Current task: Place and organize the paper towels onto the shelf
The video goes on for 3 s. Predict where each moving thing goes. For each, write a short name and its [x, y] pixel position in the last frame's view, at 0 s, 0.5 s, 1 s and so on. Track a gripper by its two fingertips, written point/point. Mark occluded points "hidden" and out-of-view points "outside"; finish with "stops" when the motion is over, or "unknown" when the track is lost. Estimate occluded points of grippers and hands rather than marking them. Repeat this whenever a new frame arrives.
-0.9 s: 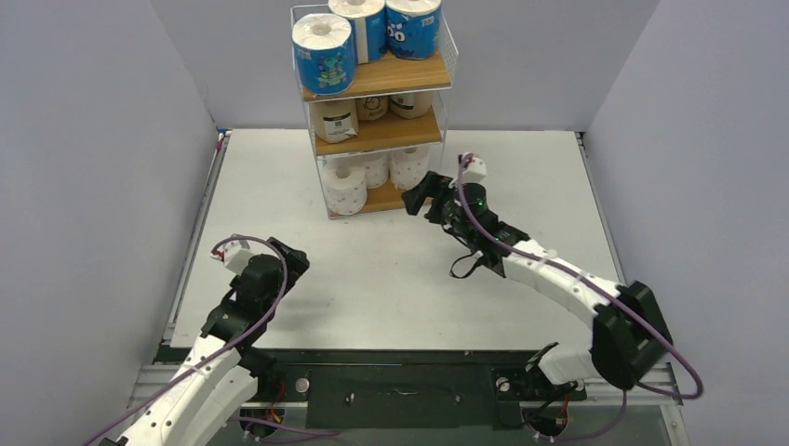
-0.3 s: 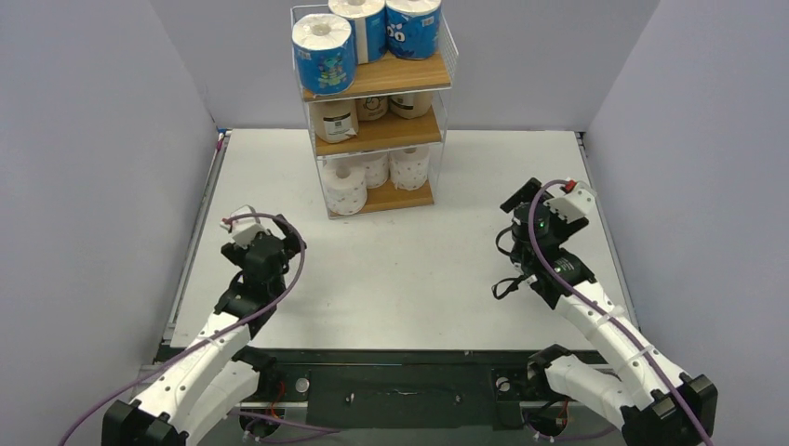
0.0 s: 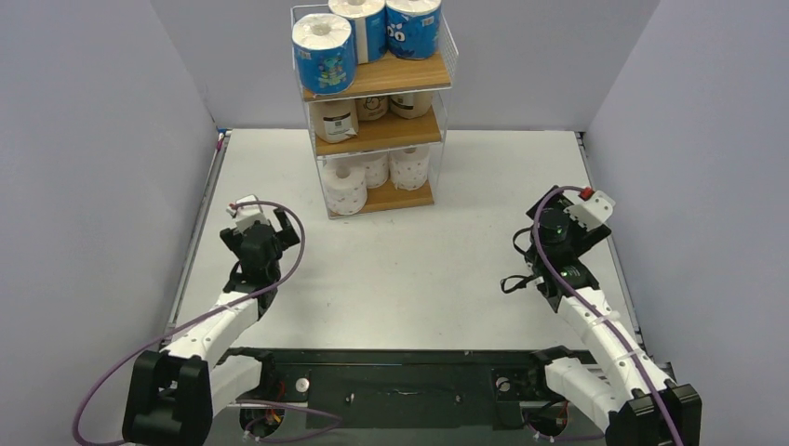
robot's right gripper: [550, 201]/[577, 224] [538, 214]/[568, 232] [537, 220]/[566, 234] [532, 216]/[563, 228] stops

